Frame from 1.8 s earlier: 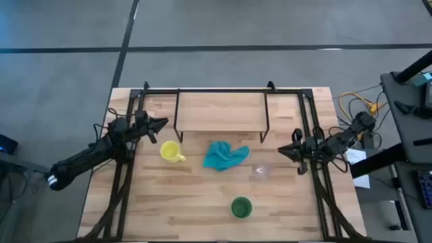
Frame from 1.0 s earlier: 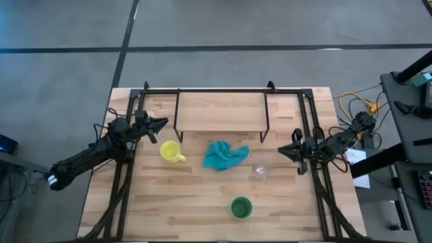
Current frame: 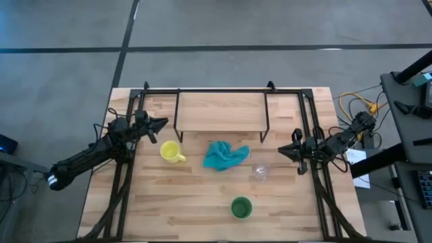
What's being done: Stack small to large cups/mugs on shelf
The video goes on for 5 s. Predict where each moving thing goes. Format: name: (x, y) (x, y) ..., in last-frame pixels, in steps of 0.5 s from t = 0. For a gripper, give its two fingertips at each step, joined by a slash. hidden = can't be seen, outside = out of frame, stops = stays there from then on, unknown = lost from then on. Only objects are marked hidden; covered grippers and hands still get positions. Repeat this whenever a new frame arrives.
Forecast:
robot's left gripper: (169, 121)/(169, 122) (169, 121)/(169, 122) (169, 121)/(169, 122) (169, 121)/(169, 122) (169, 120)/(169, 121) (166, 123)/(166, 124) (165, 120)/(165, 121) (170, 112)/(169, 113) (168, 106)/(167, 108) (168, 108)/(167, 110) (165, 109)/(164, 110)
robot's right gripper: (278, 150)/(278, 149) (278, 150)/(278, 149) (278, 150)/(278, 149) (288, 139)/(287, 137) (278, 139)/(278, 138) (271, 143)/(272, 142) (282, 145)/(283, 144) (281, 139)/(282, 138) (282, 149)/(283, 147) (273, 153)/(273, 151) (269, 162)/(270, 161)

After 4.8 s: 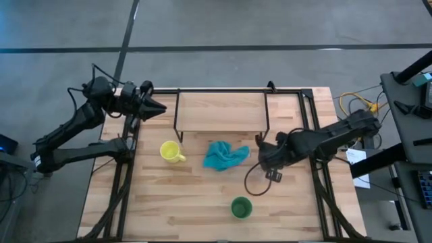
robot's left gripper: (165, 108)/(164, 110) (162, 109)/(161, 111) (162, 109)/(162, 111) (164, 109)/(163, 111) (175, 108)/(174, 110) (175, 107)/(174, 108) (171, 107)/(171, 108) stops
robot's right gripper: (271, 161)/(271, 160) (269, 163)/(269, 162) (266, 163)/(267, 161) (262, 162)/(263, 160) (261, 164)/(263, 158) (266, 164)/(269, 158) (267, 162)/(271, 157) (265, 161)/(268, 157) (265, 162)/(269, 157) stops

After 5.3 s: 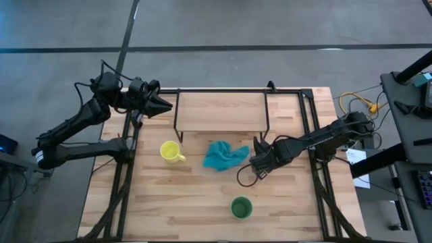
clear plastic cup: hidden hidden hidden (248, 169) (234, 153) (240, 126) (249, 117) stops
robot's right gripper: (265, 165)/(269, 162) (265, 166)/(267, 163) (264, 165)/(265, 165) (253, 163)/(253, 163) (250, 141)/(250, 141) (252, 119)/(252, 119) (258, 108)/(258, 108) (258, 106)/(258, 106) (254, 107)/(254, 107) (253, 110)/(255, 108) (250, 106)/(253, 105)

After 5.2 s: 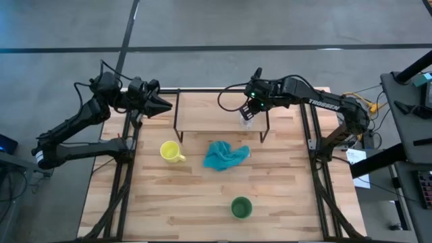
robot's left gripper: (171, 106)/(170, 108) (170, 106)/(169, 108) (169, 106)/(168, 107) (169, 107)/(168, 109) (168, 119)/(167, 120) (162, 125)/(162, 125) (150, 128)/(151, 128) (152, 135)/(153, 136) (158, 141)/(158, 141) (161, 143)/(161, 143) (163, 142)/(164, 143)
robot's right gripper: (250, 106)/(253, 105) (247, 101)/(250, 100) (239, 113)/(241, 110) (236, 139)/(237, 136) (232, 146)/(233, 143) (232, 147)/(233, 144) (232, 146)/(233, 142) stops

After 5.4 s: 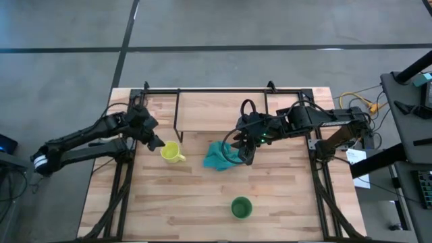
yellow mug: (171, 152) (173, 150) (174, 148) (175, 146) (181, 131) (187, 126) (193, 124) (196, 122) (197, 122) stops
robot's left gripper: (164, 143)/(165, 145) (164, 144)/(166, 146) (166, 145)/(167, 145) (170, 137)/(170, 137) (173, 123)/(173, 123) (181, 118)/(181, 118) (187, 115)/(187, 115) (188, 113)/(188, 113) stops
robot's right gripper: (231, 145)/(234, 139) (232, 145)/(234, 139) (232, 145)/(234, 139) (230, 143)/(233, 138) (204, 146)/(207, 141) (200, 138)/(204, 133) (199, 135)/(203, 130) (200, 134)/(204, 129) (201, 132)/(205, 127) stops

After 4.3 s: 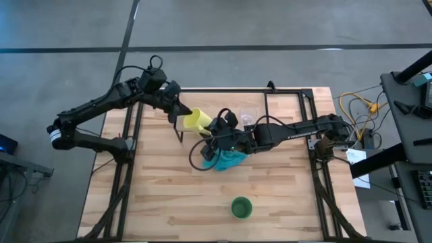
yellow mug: (198, 122) (198, 123) (205, 120) (212, 118) (219, 115) (218, 114) (216, 113) (215, 111) (214, 109) (211, 110) (211, 111)
robot's left gripper: (191, 112)/(191, 112) (191, 113)/(191, 113) (191, 112)/(192, 114) (189, 110)/(189, 113) (180, 107)/(180, 110) (178, 108)/(178, 111) stops
robot's right gripper: (201, 132)/(205, 127) (202, 131)/(203, 129) (203, 132)/(204, 130) (210, 126)/(210, 126) (202, 127)/(202, 127) (194, 135)/(194, 135) (196, 132)/(196, 132) (199, 121)/(199, 121) (200, 118)/(200, 118) (195, 120)/(195, 120) (197, 122)/(197, 121)

